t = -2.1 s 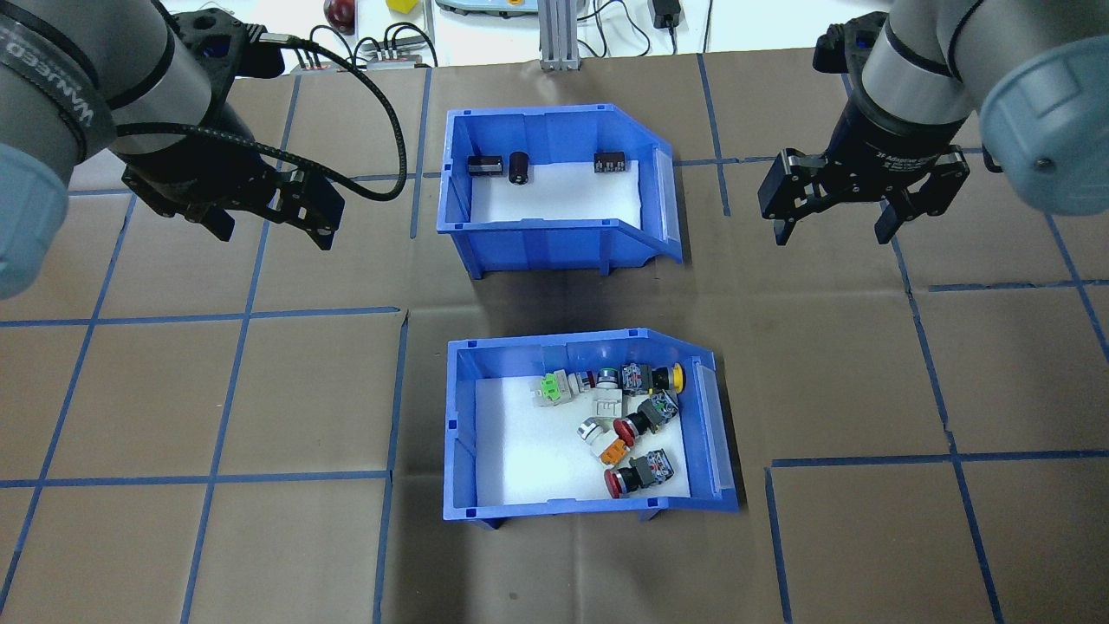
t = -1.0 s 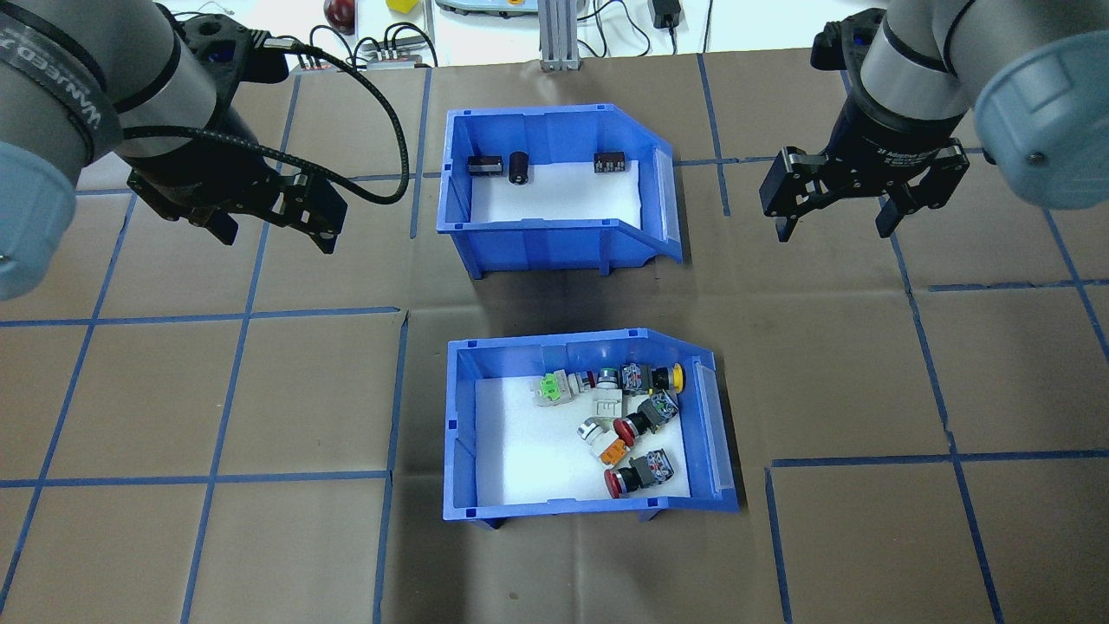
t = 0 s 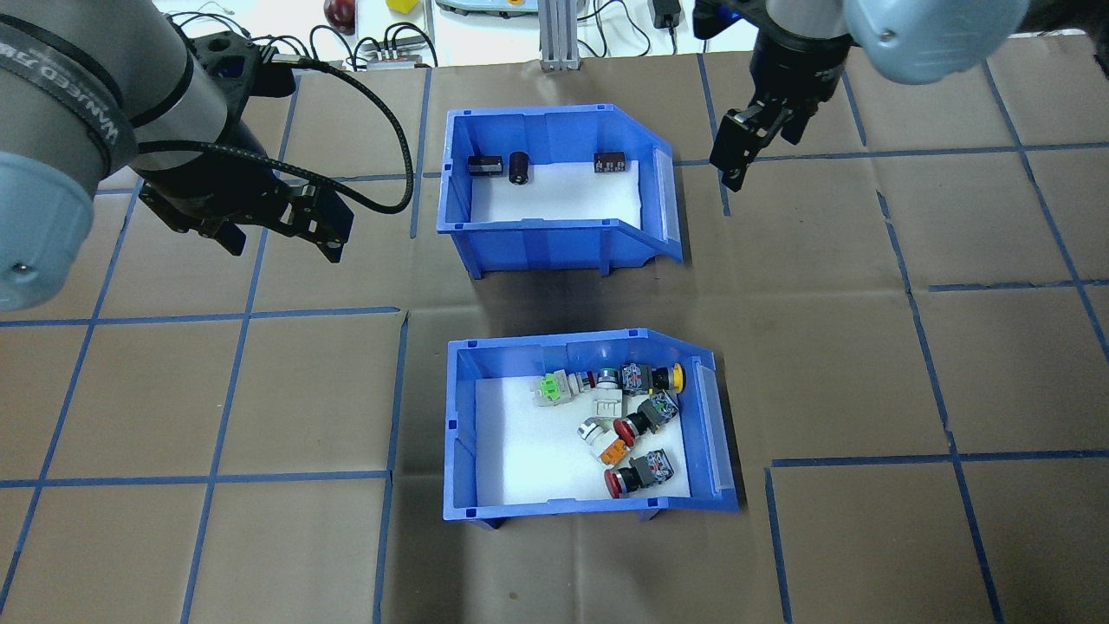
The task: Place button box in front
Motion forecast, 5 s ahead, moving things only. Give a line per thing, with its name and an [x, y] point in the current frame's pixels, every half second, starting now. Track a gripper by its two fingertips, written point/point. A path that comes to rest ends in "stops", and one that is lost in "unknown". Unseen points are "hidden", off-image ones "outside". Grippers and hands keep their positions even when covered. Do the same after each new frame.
blue bin with push buttons: [587, 426] [587, 426] [587, 426] [587, 426] [587, 426] [587, 426] [584, 420] [560, 378] [525, 300] [543, 217] [573, 186]
blue bin with black capacitors: [558, 191] [558, 191] [558, 191] [558, 191] [558, 191] [564, 178] [600, 131] [706, 88] [802, 101] [870, 164] [893, 221]
left gripper: [237, 253]/[334, 262] [296, 335]/[393, 313] [403, 456]/[481, 391] [471, 530]/[517, 443] [528, 581]/[536, 484] [537, 567]/[542, 493] [543, 535]/[545, 501] [523, 499]/[527, 467] [483, 415]/[486, 388] [500, 312]/[497, 288] [535, 265]/[532, 240]
right gripper: [731, 189]/[794, 140] [619, 188]/[646, 124] [562, 195]/[572, 126] [533, 222]/[534, 150] [522, 266]/[523, 197] [528, 237]/[529, 203] [566, 188]/[568, 159] [687, 142]/[687, 113] [800, 152]/[799, 124] [884, 223]/[882, 194] [914, 289]/[910, 260]

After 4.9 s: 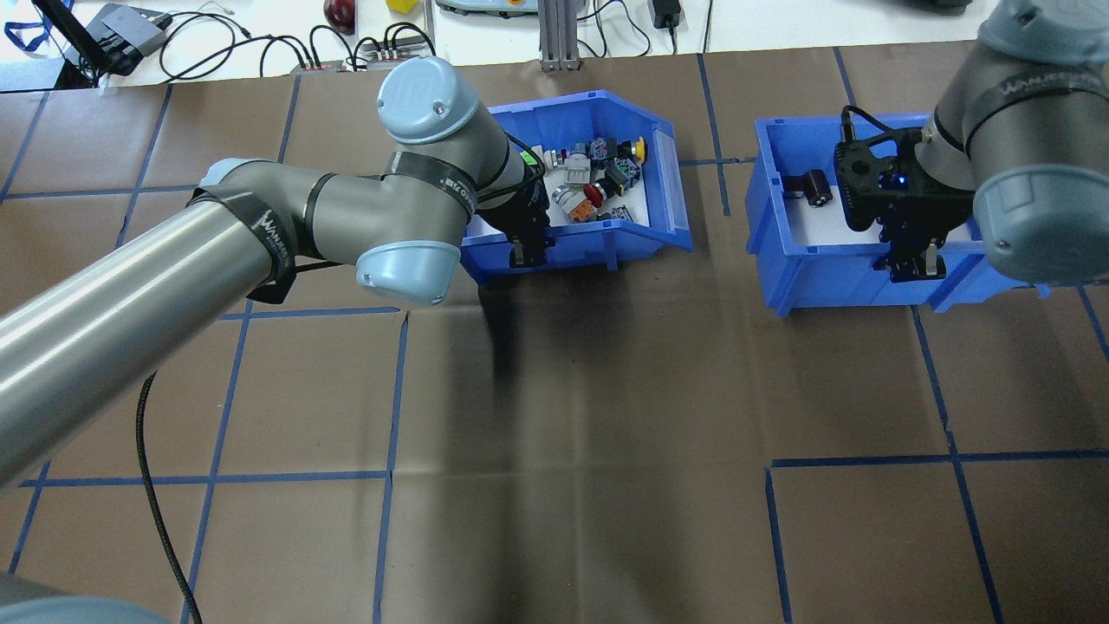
blue bin with black capacitors: [891, 213] [898, 241] [901, 254] [903, 266] [900, 286] [892, 322] [850, 355] [810, 371] [748, 384] [696, 391] [656, 392]
left gripper: [530, 265]/[527, 241] [546, 264]/[544, 239] [548, 263]/[546, 239] [546, 262]/[544, 238] [544, 265]/[543, 229] [523, 269]/[549, 210] [448, 252]/[512, 200] [362, 238]/[448, 211] [281, 261]/[376, 259] [250, 280]/[348, 286] [243, 266]/[341, 272]
right gripper: [911, 279]/[908, 250] [919, 316]/[916, 285] [923, 336]/[919, 303] [925, 353]/[922, 320] [924, 377]/[920, 343] [917, 426]/[914, 388] [869, 473]/[866, 434] [816, 500]/[815, 458] [742, 520]/[742, 476] [684, 528]/[684, 484] [636, 520]/[636, 479]

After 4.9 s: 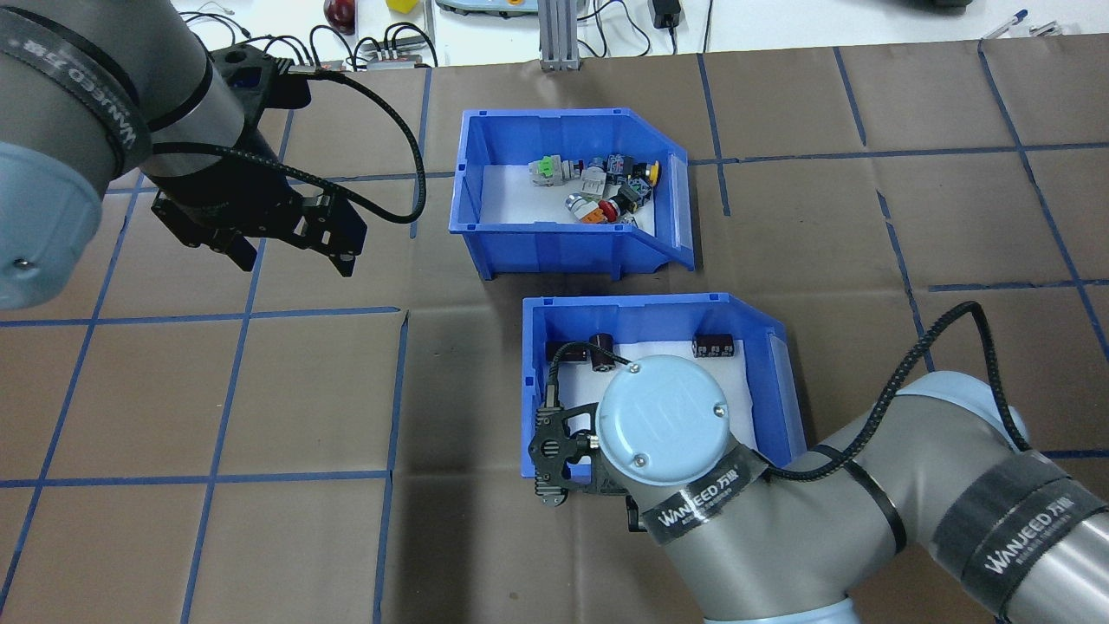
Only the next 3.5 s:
blue bin with black capacitors: [662, 392] [642, 393] stops
left gripper: [248, 267]/[347, 274] [229, 262]/[328, 266] [223, 259]/[320, 267] [236, 260]/[332, 270] stops
right gripper: [643, 522]/[643, 480] [618, 517]/[618, 477] [607, 521]/[608, 464] [634, 488]/[647, 408] [727, 375]/[765, 302] [788, 290]/[862, 236] [795, 248]/[890, 219] [789, 221]/[889, 210]

